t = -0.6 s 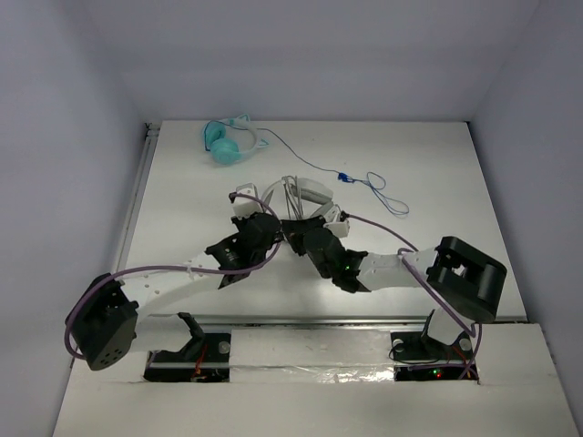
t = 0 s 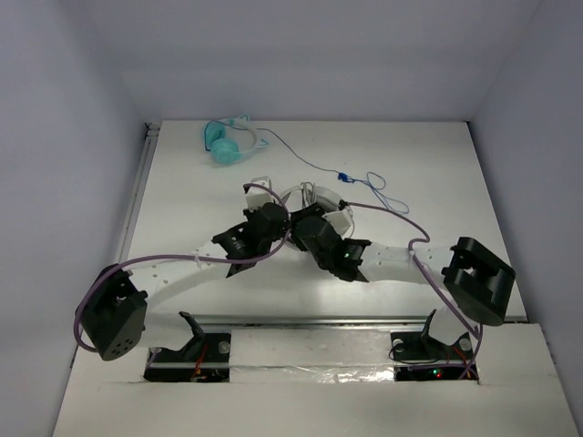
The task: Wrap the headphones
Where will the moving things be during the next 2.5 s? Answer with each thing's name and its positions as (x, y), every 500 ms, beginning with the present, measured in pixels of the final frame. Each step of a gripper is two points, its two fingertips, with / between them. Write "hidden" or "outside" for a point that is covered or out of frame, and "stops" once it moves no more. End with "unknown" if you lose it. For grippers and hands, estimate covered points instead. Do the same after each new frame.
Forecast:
white headphones with cable: (312, 215) (314, 229) (315, 229) (317, 230) stops
robot's left gripper: (273, 220)/(278, 219) (274, 221)/(279, 220) (275, 223)/(280, 222) (279, 223)/(284, 223) (281, 221)/(292, 220) (257, 202)/(290, 197)
robot's right gripper: (283, 214)/(290, 223) (286, 195)/(297, 207) (286, 183)/(296, 190) (362, 197)/(362, 197) (393, 216)/(398, 217) (402, 214)/(422, 218)

